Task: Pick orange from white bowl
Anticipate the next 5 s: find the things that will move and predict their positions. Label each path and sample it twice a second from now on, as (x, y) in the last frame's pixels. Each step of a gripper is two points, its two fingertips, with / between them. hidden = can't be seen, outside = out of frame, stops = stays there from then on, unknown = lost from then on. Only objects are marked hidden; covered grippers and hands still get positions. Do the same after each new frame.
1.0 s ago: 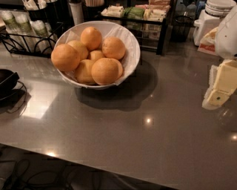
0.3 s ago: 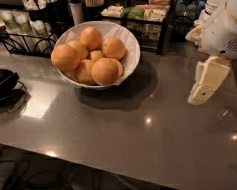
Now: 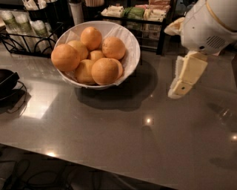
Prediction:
white gripper with yellow fingers: (170, 96)/(166, 31) (159, 95)/(152, 29) (150, 95)/(147, 32) (137, 95)/(138, 34) (129, 95)/(133, 36) (119, 94)/(127, 38) (114, 93)/(124, 38) (110, 91)/(121, 38) (104, 87)/(114, 43) (103, 86)/(112, 45) (100, 85)/(108, 48)

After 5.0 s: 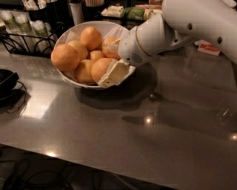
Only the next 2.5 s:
white gripper with yellow fingers: (100, 85)/(108, 48) (99, 87)/(106, 52) (99, 89)/(106, 55) (98, 86)/(105, 57) (98, 85)/(106, 58) (96, 82)/(105, 55)

